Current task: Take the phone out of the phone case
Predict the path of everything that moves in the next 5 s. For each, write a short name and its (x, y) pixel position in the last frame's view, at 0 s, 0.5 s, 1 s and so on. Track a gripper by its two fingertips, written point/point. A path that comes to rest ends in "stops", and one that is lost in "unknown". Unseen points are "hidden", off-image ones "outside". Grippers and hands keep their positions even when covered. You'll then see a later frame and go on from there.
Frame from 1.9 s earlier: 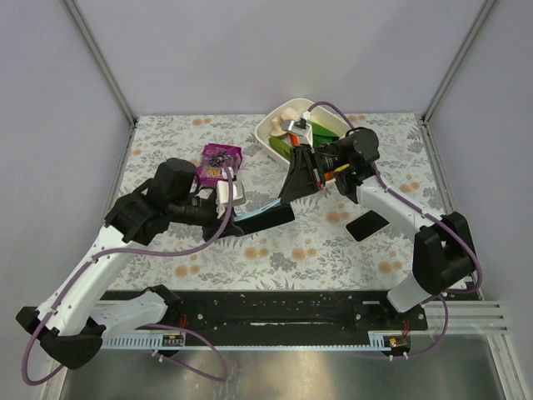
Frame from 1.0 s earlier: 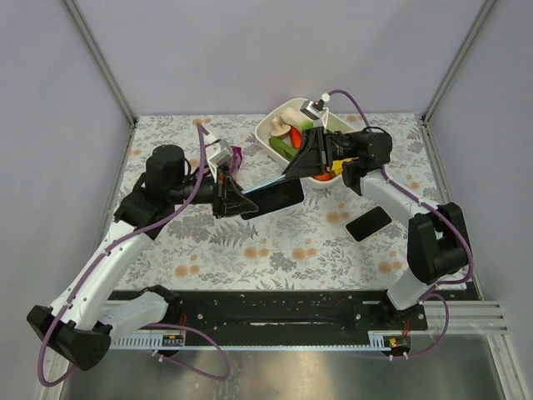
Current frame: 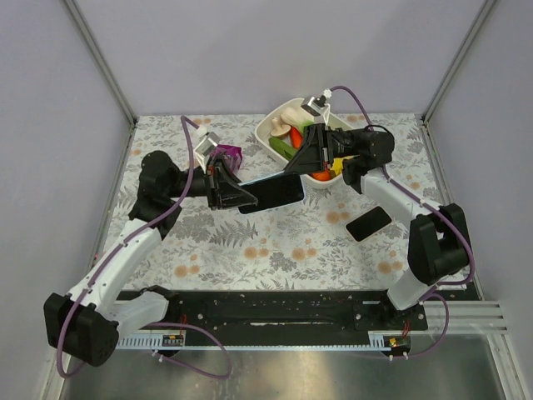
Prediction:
phone in light blue case: (271, 193) (266, 196) (262, 197) (260, 196) (262, 194) (261, 181) (261, 177) (259, 177) (254, 163) (252, 156) (252, 158)
left gripper: (258, 201)/(253, 195) (252, 203)/(248, 198) (249, 203)/(245, 198) (248, 200)/(244, 194) (251, 197)/(246, 192) (250, 187)/(246, 182) (250, 184)/(246, 179) (248, 183)/(244, 178) (243, 171)/(239, 166) (240, 165)/(236, 161) (240, 166)/(236, 163)
right gripper: (286, 173)/(283, 170) (282, 177)/(279, 173) (280, 178)/(276, 175) (278, 179)/(276, 175) (278, 178)/(275, 173) (283, 162)/(279, 158) (297, 122)/(286, 115) (298, 59)/(299, 45) (299, 135)/(297, 131) (295, 166)/(293, 148) (288, 167)/(289, 150)

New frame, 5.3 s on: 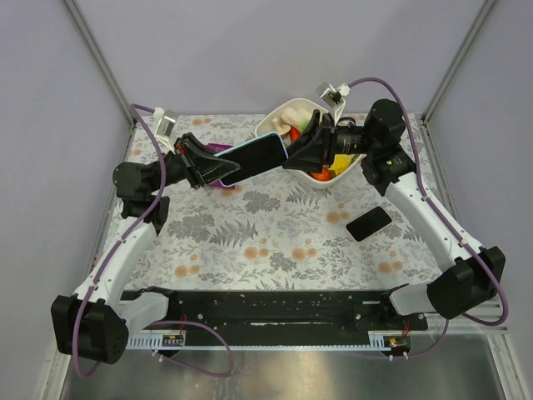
phone in light blue case: (252, 159) (252, 162) (249, 160) (248, 160) (249, 162) (249, 169) (248, 177) (245, 175) (244, 170) (246, 160) (254, 163)
left gripper: (240, 168)/(236, 164) (240, 170)/(236, 167) (238, 169)/(234, 165) (237, 170)/(233, 166) (237, 173)/(233, 170) (235, 181)/(231, 177) (232, 189)/(228, 184) (231, 188)/(227, 183) (231, 183)/(227, 179) (234, 174)/(230, 171) (241, 174)/(237, 170)
right gripper: (283, 167)/(286, 151) (281, 162)/(285, 156) (281, 164)/(284, 158) (281, 163)/(283, 157) (284, 166)/(286, 159) (287, 179)/(288, 169) (288, 190)/(288, 179) (285, 187)/(284, 175) (280, 181)/(279, 169) (263, 173)/(263, 157) (276, 148)/(265, 134)

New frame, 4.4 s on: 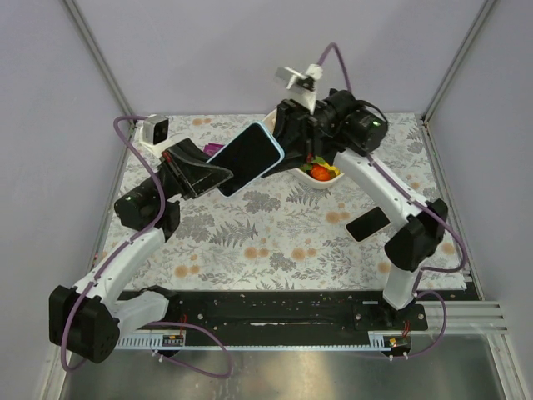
phone in light blue case: (245, 159) (253, 162) (253, 166) (240, 180) (233, 200) (240, 206) (244, 212) (247, 218) (249, 226) (250, 235) (251, 244)
left gripper: (233, 174)/(229, 171) (240, 174)/(236, 170) (242, 175)/(237, 169) (232, 186)/(229, 178) (224, 203)/(224, 195) (228, 209)/(230, 201) (230, 214)/(233, 205) (231, 219)/(235, 210) (233, 226)/(237, 217) (233, 234)/(237, 226) (231, 242)/(235, 234)
right gripper: (261, 177)/(263, 160) (274, 152)/(265, 137) (290, 125)/(273, 102) (294, 107)/(285, 79) (280, 141)/(286, 122) (280, 220)/(280, 195) (275, 223)/(274, 206) (273, 227)/(272, 215) (276, 235)/(275, 225) (279, 242)/(276, 234) (281, 249)/(276, 241)

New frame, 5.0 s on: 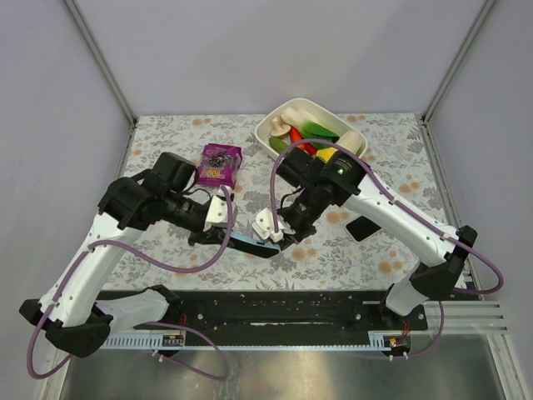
phone in light blue case: (252, 244) (243, 229) (237, 215) (238, 206) stops
left gripper: (231, 242)/(235, 234) (227, 231)/(228, 223) (225, 221)/(223, 213) (228, 213)/(224, 206) stops
right gripper: (281, 249)/(276, 242) (277, 240)/(273, 222) (272, 230)/(271, 204) (262, 221)/(269, 195) (268, 219)/(273, 199) (268, 220)/(274, 201) (269, 221)/(275, 203) (270, 220)/(275, 204) (272, 219)/(276, 206) (276, 217)/(278, 206) (276, 215)/(277, 205)

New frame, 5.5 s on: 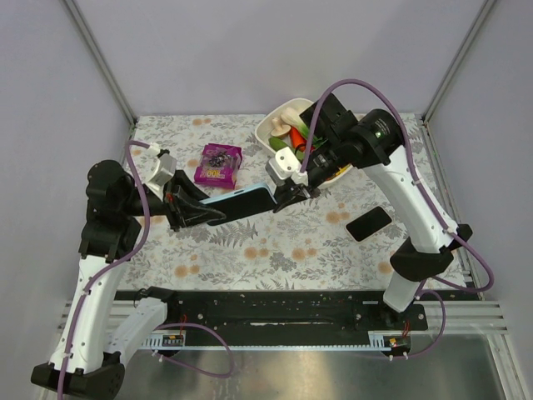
phone in light blue case: (238, 205) (239, 217) (238, 226) (240, 228) (242, 226) (244, 229) (245, 231) (245, 229) (248, 229) (258, 231) (259, 228)
left gripper: (227, 217)/(222, 209) (226, 227)/(222, 219) (224, 236)/(220, 227) (226, 238)/(222, 228) (229, 235)/(226, 226) (231, 237)/(227, 228) (233, 239)/(229, 229) (235, 242)/(231, 224) (235, 249)/(232, 214) (235, 232)/(233, 207) (237, 227)/(239, 217)
right gripper: (274, 212)/(275, 203) (274, 227)/(276, 217) (273, 239)/(274, 230) (273, 247)/(273, 228) (271, 251)/(267, 222) (270, 244)/(257, 218) (264, 237)/(251, 217) (255, 235)/(252, 219) (258, 235)/(256, 220) (268, 235)/(266, 222) (270, 233)/(268, 220)

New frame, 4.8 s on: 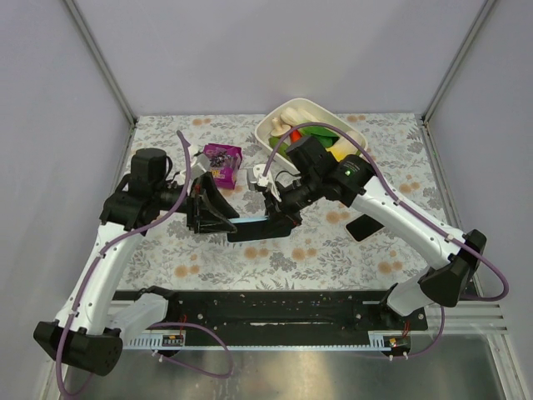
phone in light blue case: (259, 228) (259, 229) (259, 230) (256, 233) (254, 235) (251, 235) (246, 225) (242, 224) (247, 236) (239, 254) (230, 267)
left gripper: (237, 229)/(239, 217) (237, 226)/(238, 218) (236, 230)/(237, 223) (233, 236)/(235, 228) (231, 240)/(233, 232) (228, 241)/(231, 233) (224, 232)/(227, 224) (221, 230)/(224, 224) (225, 243)/(228, 237) (228, 232)/(230, 227) (230, 219)/(232, 215)
right gripper: (270, 233)/(267, 220) (271, 233)/(268, 220) (270, 234)/(267, 221) (268, 234)/(264, 223) (266, 235)/(262, 225) (264, 234)/(260, 225) (258, 226)/(254, 216) (256, 224)/(251, 215) (260, 235)/(256, 226) (254, 248)/(249, 240) (247, 258)/(242, 250)

